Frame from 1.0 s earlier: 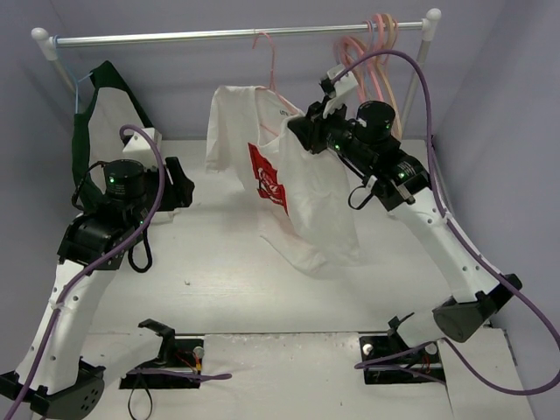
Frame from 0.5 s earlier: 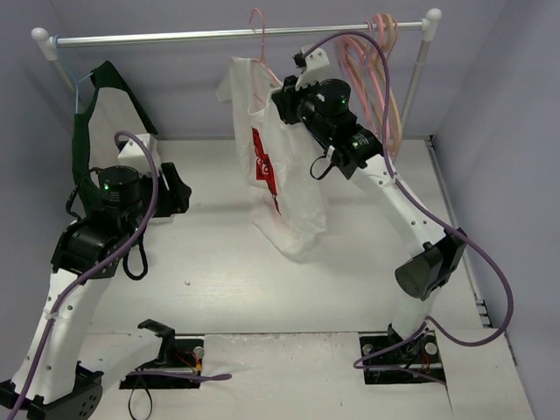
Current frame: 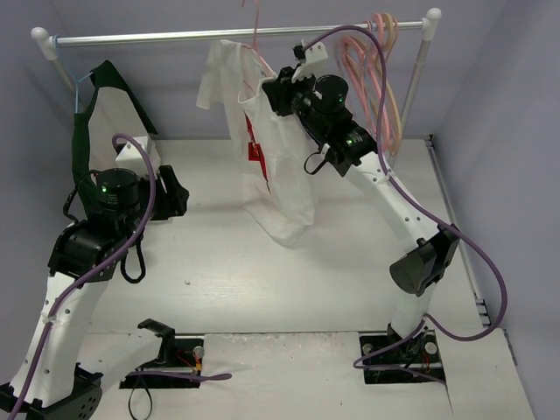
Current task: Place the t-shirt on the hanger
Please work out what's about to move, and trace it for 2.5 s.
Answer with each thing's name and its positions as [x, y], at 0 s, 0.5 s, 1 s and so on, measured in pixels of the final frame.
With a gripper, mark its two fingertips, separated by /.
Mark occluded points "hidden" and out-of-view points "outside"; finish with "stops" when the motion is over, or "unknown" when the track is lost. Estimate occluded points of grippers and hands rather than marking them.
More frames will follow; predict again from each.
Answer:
white t-shirt with red print: [268, 138] [257, 147] [255, 151] stops
pink plastic hanger: [260, 73] [248, 91] [244, 98] stops
robot's left gripper: [164, 193]/[186, 192] [165, 197]/[187, 195] [168, 201]/[189, 200] [164, 204]/[192, 203] [128, 234]/[164, 232] [124, 247]/[159, 244]
robot's right gripper: [263, 86]/[268, 85] [249, 103]/[255, 101] [270, 126]/[291, 119] [320, 162]/[357, 147] [366, 203]/[406, 199] [375, 213]/[415, 213]

